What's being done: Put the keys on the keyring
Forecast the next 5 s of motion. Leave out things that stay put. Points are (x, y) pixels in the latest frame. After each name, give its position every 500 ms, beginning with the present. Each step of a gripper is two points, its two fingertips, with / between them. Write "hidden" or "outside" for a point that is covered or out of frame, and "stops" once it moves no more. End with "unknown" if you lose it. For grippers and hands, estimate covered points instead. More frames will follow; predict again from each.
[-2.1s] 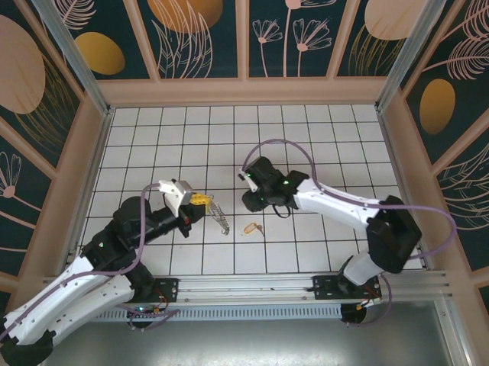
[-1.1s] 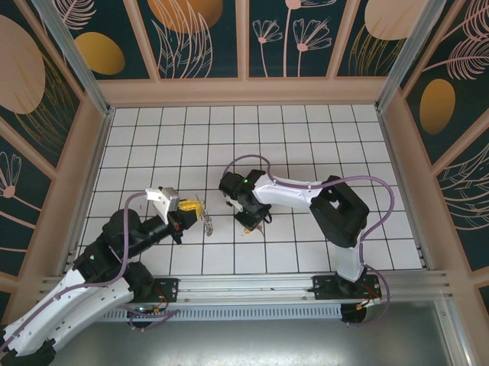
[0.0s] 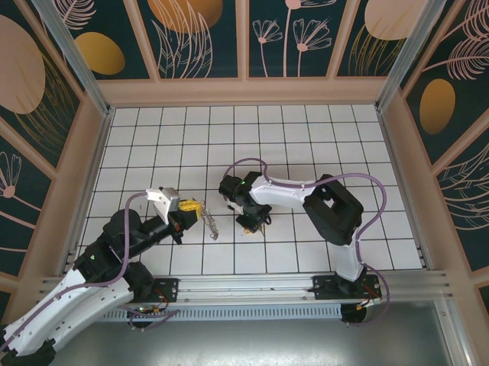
large metal keyring with small rings: (209, 219) (206, 217) (206, 218) (211, 219) (219, 220) (230, 233) (228, 227) (232, 226) (232, 230) stops
key with yellow tag: (254, 229) (255, 229) (255, 229) (255, 229) hidden (244, 204) (238, 217) (236, 217) stops
robot's left gripper: (201, 205)/(201, 205) (201, 205)/(201, 205) (201, 205)/(201, 205) (201, 205)/(201, 205) (214, 205)/(214, 205) (226, 214)/(226, 214) (228, 216)/(228, 216) stops
robot's right gripper: (255, 228)/(258, 224) (255, 227)/(258, 224) (255, 225)/(257, 224) (257, 222)/(258, 222) (247, 202)/(247, 202) (244, 198)/(245, 198) (240, 210)/(240, 210) (238, 209)/(238, 209) (237, 211)/(237, 211) (236, 213)/(236, 213) (236, 215)/(236, 215)

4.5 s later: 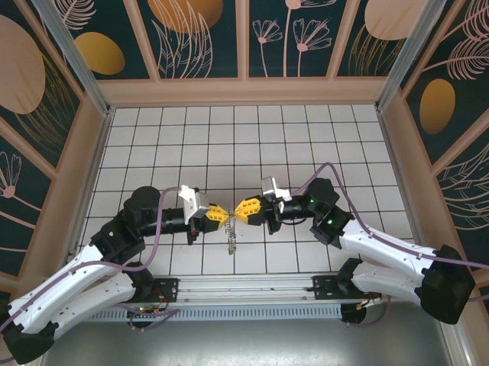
large metal keyring with small rings: (231, 230) (231, 230) (231, 231) (231, 231) (231, 230) (231, 229) (234, 229) (235, 230) (236, 229) (236, 225) (234, 218)
key with yellow tag: (234, 217) (234, 219) (234, 221) (234, 226) (234, 228) (233, 229) (236, 224) (238, 224) (237, 223) (235, 220) (233, 214)
robot's left gripper: (228, 216)/(228, 216) (228, 217)/(228, 217) (229, 218)/(229, 218) (229, 219)/(229, 219) (229, 219)/(229, 219) (228, 217)/(228, 217) (231, 215)/(231, 215) (233, 216)/(233, 216) (234, 216)/(234, 216) (233, 211)/(233, 211) (228, 199)/(230, 206)
robot's right gripper: (236, 213)/(236, 213) (236, 215)/(236, 215) (236, 218)/(236, 218) (238, 224)/(238, 224) (235, 231)/(235, 231) (239, 234)/(238, 226) (241, 221)/(240, 213) (241, 223)/(239, 216) (239, 216)/(238, 209) (236, 211)/(236, 211) (233, 204)/(233, 204)

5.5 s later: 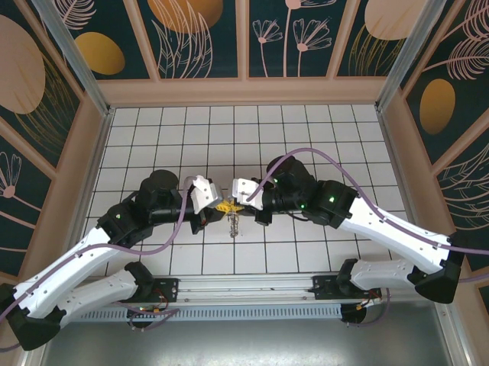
key with yellow tag: (232, 213) (234, 218) (239, 220) (237, 219) (234, 218) (235, 216) stops
robot's right gripper: (233, 206)/(233, 206) (239, 211)/(240, 205) (241, 216)/(241, 206) (242, 216)/(243, 203) (234, 216)/(234, 208) (234, 214)/(234, 204) (234, 212)/(234, 203) (234, 208)/(234, 207) (235, 202)/(235, 202) (235, 207)/(235, 207) (236, 207)/(236, 205)

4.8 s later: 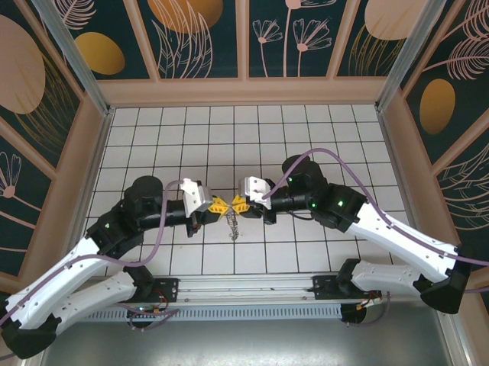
robot's left gripper: (228, 207)/(228, 207) (230, 208)/(230, 208) (231, 206)/(231, 206) (229, 197)/(231, 202) (230, 199)/(232, 205) (232, 201)/(233, 205) (233, 206)/(233, 206) (235, 207)/(235, 207) (235, 200)/(236, 203) (233, 203)/(233, 203) (233, 203)/(233, 203)

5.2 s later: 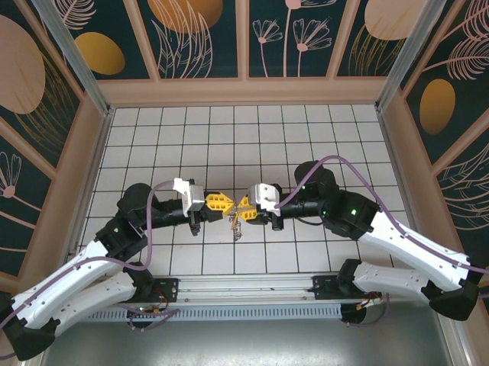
large metal keyring with small rings: (236, 221) (236, 222) (235, 222) (233, 222) (232, 223) (232, 222) (231, 219) (230, 215) (229, 211) (235, 221) (230, 216)
key with yellow tag: (235, 219) (237, 217) (238, 217) (237, 217) (235, 217) (234, 217) (233, 215) stops
robot's left gripper: (233, 203)/(233, 203) (233, 205)/(233, 205) (232, 207)/(232, 207) (232, 207)/(232, 207) (231, 207)/(231, 207) (230, 207)/(230, 207) (231, 207)/(231, 207) (231, 206)/(231, 206) (230, 192)/(232, 200) (233, 198)/(234, 205) (234, 204)/(234, 204)
robot's right gripper: (239, 214)/(239, 208) (250, 218)/(251, 206) (240, 209)/(240, 205) (238, 209)/(238, 209) (239, 212)/(239, 203) (242, 214)/(242, 200) (235, 213)/(235, 201) (233, 209)/(233, 209) (232, 200)/(232, 200) (237, 207)/(237, 207) (235, 207)/(235, 207)

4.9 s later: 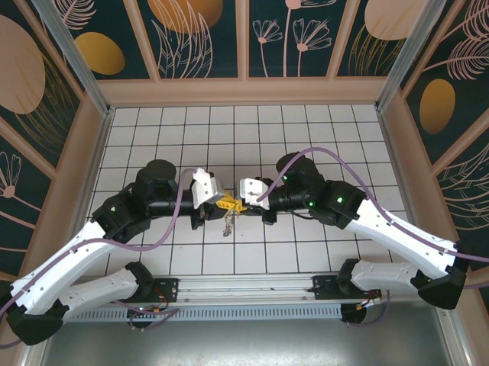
large metal keyring with small rings: (229, 216) (231, 217) (231, 217) (232, 218) (231, 219) (229, 222) (228, 222) (219, 218) (222, 218) (225, 222) (228, 223)

